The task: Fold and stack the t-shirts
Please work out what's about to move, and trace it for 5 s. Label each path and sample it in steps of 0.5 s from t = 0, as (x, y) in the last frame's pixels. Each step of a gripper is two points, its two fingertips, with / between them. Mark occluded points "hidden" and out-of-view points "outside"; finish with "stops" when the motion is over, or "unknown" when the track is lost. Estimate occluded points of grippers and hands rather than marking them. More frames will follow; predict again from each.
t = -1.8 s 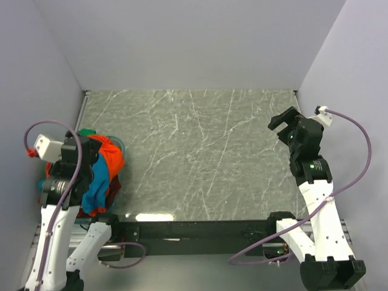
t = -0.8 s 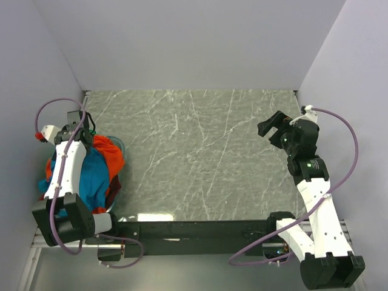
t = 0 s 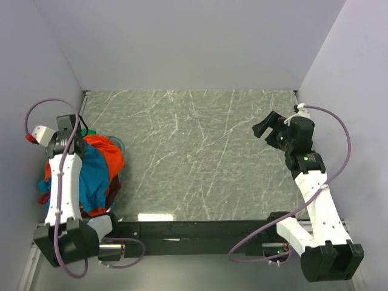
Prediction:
teal t-shirt: (80, 178) (86, 159) (113, 134) (166, 138) (193, 144) (191, 139) (190, 138) (190, 138) (190, 138) (190, 138) (183, 144)
robot's left gripper: (75, 153)/(76, 153) (72, 136)/(73, 136) (94, 100)/(94, 100) (166, 96)/(166, 96) (174, 128)/(192, 123) (169, 156)/(189, 153) (183, 187)/(203, 185) (190, 180)/(209, 177) (192, 175)/(203, 174) (200, 175)/(201, 175) (167, 181)/(167, 181)
robot's right gripper: (254, 126)/(270, 135) (257, 128)/(273, 135) (263, 134)/(280, 139) (263, 135)/(281, 140) (261, 137)/(279, 142) (255, 143)/(273, 149) (253, 144)/(270, 151) (251, 146)/(267, 152) (251, 146)/(267, 151) (251, 146)/(268, 152) (243, 150)/(260, 155)

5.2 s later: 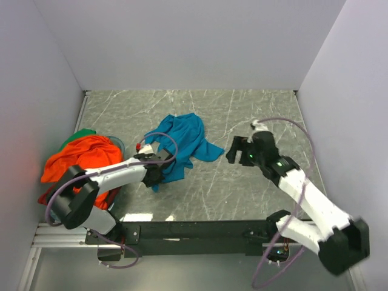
teal t-shirt: (181, 145) (179, 146) (179, 146) (179, 146) (181, 139) (184, 133) (203, 130) (210, 130) (194, 85) (193, 108) (195, 152)
robot's left gripper: (154, 182)/(154, 182) (153, 180)/(153, 180) (153, 179)/(153, 179) (149, 176)/(149, 176) (141, 137)/(141, 137) (126, 101)/(126, 101) (108, 91)/(108, 91) (129, 63)/(129, 63) (128, 24)/(128, 24) (142, 128)/(142, 128) (143, 176)/(160, 165)
robot's right gripper: (228, 155)/(245, 157) (210, 152)/(226, 153) (215, 154)/(222, 155) (218, 150)/(218, 150) (226, 122)/(226, 122) (245, 87)/(245, 87) (283, 86)/(283, 86) (288, 65)/(288, 65) (273, 30)/(273, 30) (257, 120)/(257, 120) (248, 163)/(264, 168)

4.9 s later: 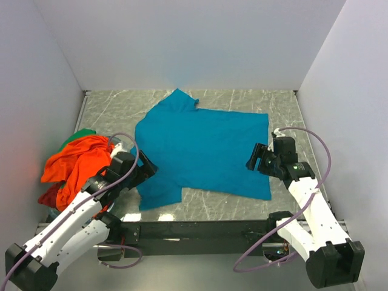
robot's left gripper: (141, 179)/(157, 168) (147, 151)/(165, 141) (150, 130)/(167, 121) (151, 135)/(167, 128) (153, 128)/(168, 120) (153, 124)/(168, 115) (151, 130)/(166, 121) (148, 167)/(165, 158) (148, 200)/(166, 188) (143, 209)/(155, 201) (148, 206)/(156, 200)
robot's right gripper: (247, 164)/(262, 169) (248, 144)/(265, 150) (245, 138)/(261, 145) (243, 136)/(259, 142) (242, 127)/(258, 132) (239, 114)/(254, 119) (241, 113)/(256, 119) (248, 127)/(264, 135) (244, 141)/(260, 149) stops

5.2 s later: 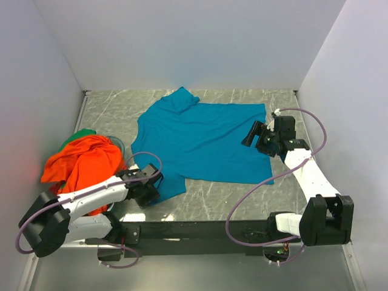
teal t-shirt: (196, 144) (196, 144) (195, 148) (194, 150) (193, 150) (193, 150) (193, 150) (193, 152) (193, 151) (194, 148) (195, 142)
robot's left gripper: (149, 204)/(156, 199) (156, 201)/(156, 201) (156, 212)/(156, 212) (159, 219)/(159, 219) (159, 217)/(159, 217) (159, 216)/(159, 216) (158, 214)/(158, 214) (157, 218)/(157, 218) (161, 209)/(161, 209) (164, 175)/(164, 175) (161, 149)/(161, 149)
robot's right gripper: (242, 142)/(258, 149) (242, 147)/(258, 154) (245, 154)/(261, 162) (253, 161)/(269, 172) (260, 171)/(274, 185) (259, 175)/(271, 189) (262, 179)/(263, 180) (263, 183)/(263, 183) (263, 182)/(263, 182) (263, 173)/(263, 173) (263, 162)/(263, 162)

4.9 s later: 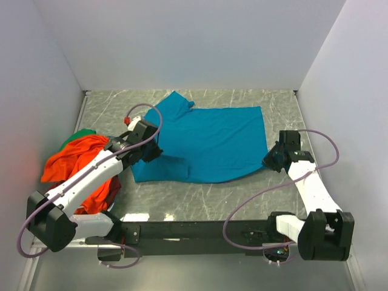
teal t-shirt: (195, 143) (196, 140) (196, 138) (196, 137) (196, 137) (196, 137) (196, 143) (196, 156) (196, 164) stops
robot's left gripper: (160, 153)/(160, 153) (159, 138)/(159, 138) (159, 128)/(159, 128) (157, 122)/(161, 121) (148, 126)/(165, 118) (148, 155)/(164, 145) (147, 167)/(162, 156) (146, 185)/(161, 173) (143, 196)/(157, 183) (139, 180)/(155, 166) (144, 127)/(161, 117)
robot's right gripper: (264, 163)/(264, 163) (263, 154)/(263, 154) (262, 148)/(262, 148) (260, 142)/(267, 148) (251, 137)/(267, 145) (225, 149)/(241, 154) (226, 162)/(242, 167) (229, 173)/(245, 179) (233, 184)/(249, 191) (234, 165)/(251, 172) (244, 132)/(260, 141)

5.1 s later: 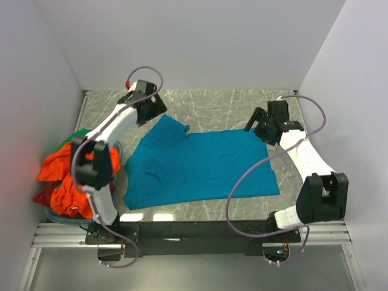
robot's left gripper: (146, 122)/(163, 112) (157, 115)/(171, 111) (162, 116)/(168, 115) (167, 117)/(167, 117) (164, 116)/(164, 116) (162, 117)/(162, 117) (163, 122)/(163, 122) (162, 124)/(162, 124) (160, 126)/(160, 126) (156, 136)/(156, 136) (150, 147)/(150, 147)
robot's right gripper: (245, 130)/(262, 139) (248, 128)/(265, 137) (248, 128)/(264, 137) (248, 128)/(263, 137) (249, 124)/(265, 131) (252, 122)/(264, 127) (253, 126)/(264, 130) (257, 127)/(259, 128) (260, 129)/(260, 129) (265, 131)/(265, 131) (267, 136)/(267, 136)

